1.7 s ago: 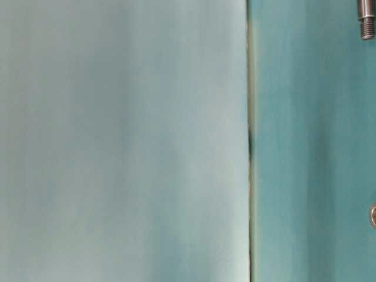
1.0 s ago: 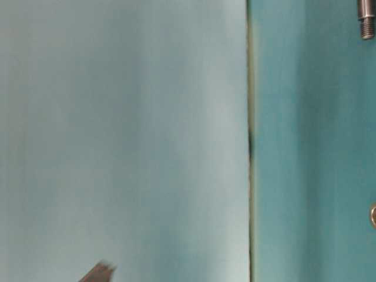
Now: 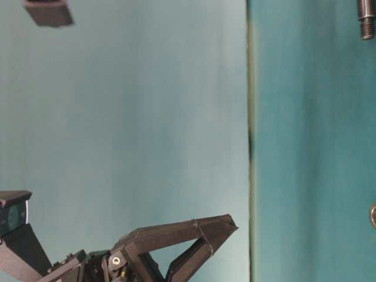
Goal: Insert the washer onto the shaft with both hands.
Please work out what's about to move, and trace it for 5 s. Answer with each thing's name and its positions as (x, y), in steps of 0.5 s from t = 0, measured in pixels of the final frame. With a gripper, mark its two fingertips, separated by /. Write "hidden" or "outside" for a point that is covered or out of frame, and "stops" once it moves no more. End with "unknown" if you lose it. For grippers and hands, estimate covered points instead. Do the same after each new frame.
left gripper: (237, 227)/(229, 216) (294, 230)/(273, 217) (351, 233)/(317, 218) (375, 228)/(356, 213) (375, 223)/(365, 209) (375, 221)/(370, 207) (375, 221)/(370, 207) (375, 220)/(371, 208) (375, 215)/(373, 209) (375, 214)/(374, 210) (374, 213)/(369, 209)
right gripper: outside outside (304, 6)/(329, 0) (317, 4)/(344, 0) (327, 2)/(355, 0) (336, 1)/(365, 0) (347, 2)/(375, 0) (350, 2)/(375, 0) (356, 1)/(374, 0) (360, 0)/(372, 0) (357, 1)/(368, 0)

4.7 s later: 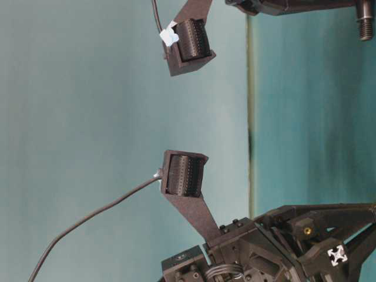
threaded steel shaft: (365, 16) (357, 17) (349, 18) (336, 19) (321, 21) (315, 23) (314, 25) (314, 27) (311, 30) (309, 35) (308, 42)
shiny metal ring washer: (375, 214) (368, 213) (362, 212) (342, 198) (307, 172) (285, 159) (276, 153) (271, 142) (278, 123) (281, 102) (284, 83)
left gripper: (375, 214)/(374, 210) (372, 213)/(366, 209) (368, 212)/(358, 208) (350, 199)/(338, 195) (314, 171)/(304, 169) (292, 156)/(282, 156) (282, 149)/(272, 150) (276, 138)/(269, 140) (282, 117)/(276, 120) (286, 96)/(279, 99) (289, 75)/(282, 80)
right gripper: (360, 0)/(371, 0) (355, 1)/(366, 0) (351, 3)/(361, 0) (341, 4)/(352, 1) (328, 8)/(339, 4) (322, 10)/(335, 7) (322, 11)/(334, 9) (322, 14)/(335, 12) (319, 17)/(332, 16) (316, 23)/(330, 24) (313, 31)/(327, 33)

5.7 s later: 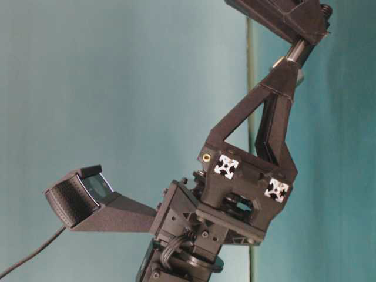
threaded steel shaft: (304, 46) (305, 47) (298, 51) (304, 47) (308, 44) (312, 49) (316, 50) (314, 49) (312, 50) stops
shiny metal ring washer: (287, 71) (287, 62) (295, 64) (301, 59) (306, 55) (310, 57) (313, 57) (311, 56) (309, 57) stops
left gripper: (293, 62)/(286, 68) (292, 53)/(285, 60) (300, 53)/(293, 60) (306, 48)/(299, 55) (312, 42)/(304, 51) (291, 36)/(284, 45) (255, 43)/(251, 48) (242, 78)/(236, 76) (230, 163)/(223, 153) (219, 245)/(210, 228) (226, 251)/(216, 232)
right gripper: (308, 37)/(321, 39) (315, 36)/(328, 38) (300, 46)/(311, 50) (305, 42)/(316, 45) (312, 39)/(324, 42) (317, 40)/(329, 44) (319, 41)/(330, 44) (317, 39)/(328, 43) (315, 40)/(325, 44) stops

